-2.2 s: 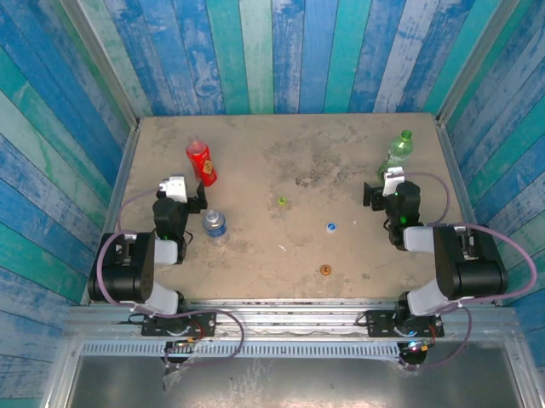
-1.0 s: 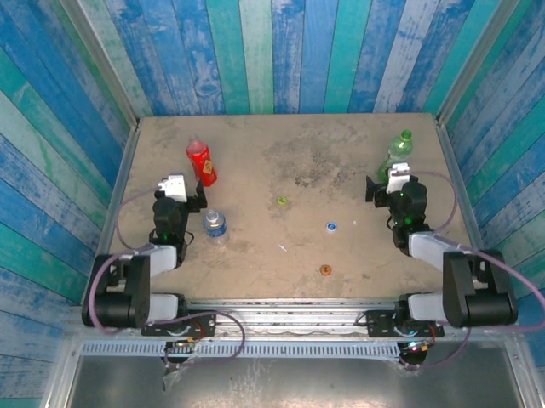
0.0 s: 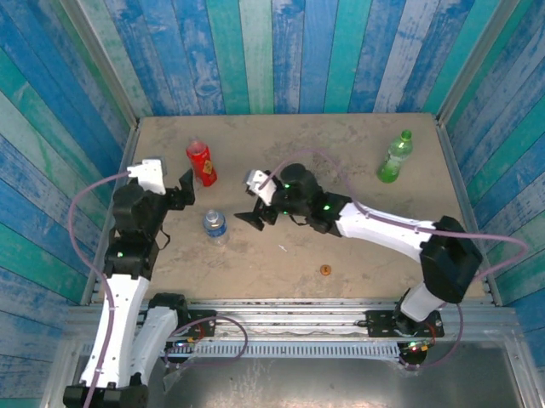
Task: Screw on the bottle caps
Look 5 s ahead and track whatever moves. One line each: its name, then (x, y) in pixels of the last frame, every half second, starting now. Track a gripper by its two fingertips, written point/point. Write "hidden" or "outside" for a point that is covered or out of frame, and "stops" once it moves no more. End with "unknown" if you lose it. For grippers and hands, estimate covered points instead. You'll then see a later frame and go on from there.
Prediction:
clear bottle with blue label: (216, 228) (216, 228) (216, 228) (228, 226) (276, 222) (295, 222) (297, 224) (298, 223) (301, 223) (302, 223) (304, 227)
robot's left gripper: (158, 170)/(191, 170) (159, 188)/(192, 191) (162, 190)/(194, 193) (180, 190)/(210, 196) (228, 191)/(254, 203) (257, 209)/(279, 227) (277, 215)/(296, 236) (288, 210)/(307, 232) (294, 211)/(311, 230) (298, 210)/(313, 226) (301, 214)/(313, 229)
robot's right gripper: (237, 214)/(249, 184) (209, 221)/(214, 201) (205, 223)/(207, 213) (218, 218)/(221, 210) (276, 209)/(281, 202) (294, 207)/(300, 202) (291, 211)/(306, 199) (304, 208)/(332, 192) (318, 210)/(346, 199) (318, 212)/(347, 201) (325, 216)/(355, 207)

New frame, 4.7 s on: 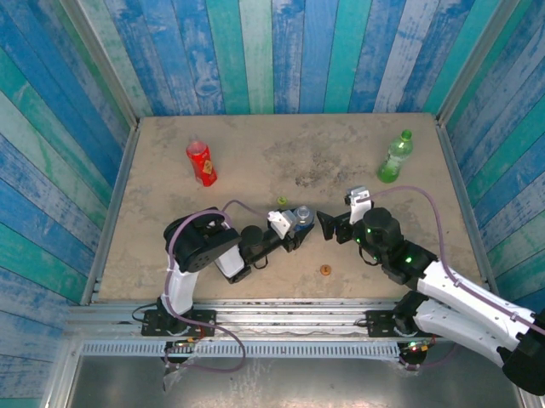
robot's left gripper: (299, 211)/(312, 225) (303, 219)/(313, 235) stops
robot's right gripper: (319, 212)/(348, 202) (324, 220)/(352, 213) (323, 227)/(341, 223) (323, 229)/(337, 225) (325, 227)/(334, 225) (325, 222)/(333, 219) (327, 230)/(335, 227) (326, 222)/(334, 219) (317, 215)/(325, 211) (303, 217)/(310, 212) (301, 222)/(308, 217)

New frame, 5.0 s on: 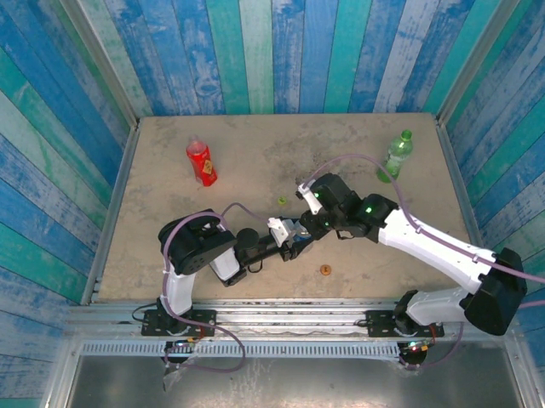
robot's right gripper: (301, 222)/(308, 217) (300, 223)/(307, 217) (300, 223)/(308, 216) (297, 223)/(311, 212) (305, 216)/(313, 211) (305, 215)/(310, 212) (306, 217)/(309, 216) (312, 229)/(315, 227) (306, 211)/(310, 210) (309, 218)/(311, 217) (311, 227)/(321, 220)

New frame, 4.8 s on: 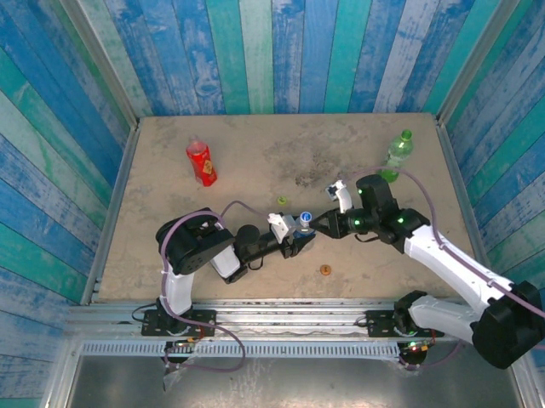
blue and white bottle cap: (306, 217) (309, 222) stops
robot's right gripper: (310, 225)/(314, 223) (320, 231)/(328, 210) (311, 231)/(311, 216) (310, 232)/(309, 218) (310, 231)/(310, 222) (308, 228)/(313, 221) (307, 226)/(316, 220) (316, 231)/(323, 212) (313, 233)/(312, 221) stops

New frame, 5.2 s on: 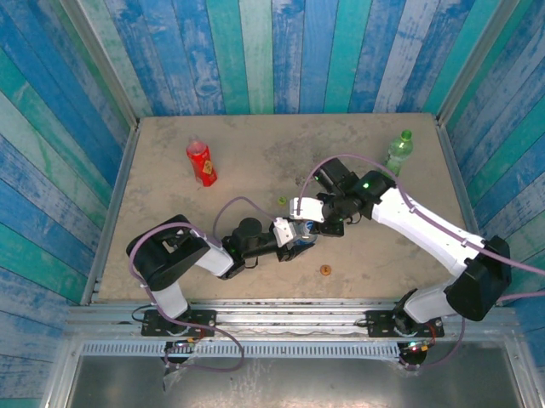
blue and white bottle cap: (311, 225) (310, 225) hidden (302, 224) (302, 224) (303, 223) (303, 223) (302, 220) (301, 217) (302, 219) (304, 223)
robot's right gripper: (311, 233)/(311, 221) (310, 231)/(311, 223) (303, 227)/(310, 223) (306, 218)/(318, 211) (304, 217)/(307, 216) (309, 213)/(314, 212) (304, 216)/(306, 215) (303, 217)/(304, 217) (308, 222)/(308, 221) (309, 233)/(316, 226) (304, 229)/(305, 210)

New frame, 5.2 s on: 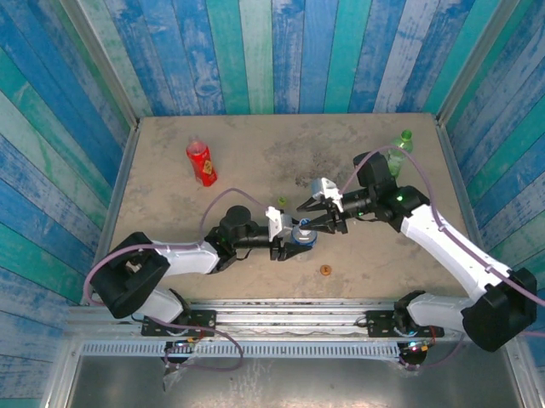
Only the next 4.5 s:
clear bottle with blue label: (303, 238) (303, 229) (302, 221) (301, 205) (299, 199) (296, 212) (297, 215) (295, 195) (295, 199) (295, 203)
blue and white bottle cap: (305, 224) (305, 214) (306, 204) (306, 187) (306, 181) (299, 197) (300, 200) (301, 178) (299, 184) (297, 190)
robot's left gripper: (308, 228)/(310, 247) (307, 228)/(310, 247) (305, 221)/(310, 240) (303, 186)/(315, 201) (294, 173)/(307, 187) (303, 203)/(306, 224) (304, 211)/(305, 232) (297, 184)/(308, 198) (290, 172)/(302, 185) (301, 196)/(304, 216)
robot's right gripper: (301, 227)/(299, 211) (302, 231)/(299, 219) (300, 224)/(299, 215) (301, 184)/(309, 179) (304, 196)/(319, 184) (300, 209)/(305, 190) (297, 215)/(298, 206) (296, 183)/(303, 179) (291, 193)/(303, 182) (298, 208)/(304, 193)

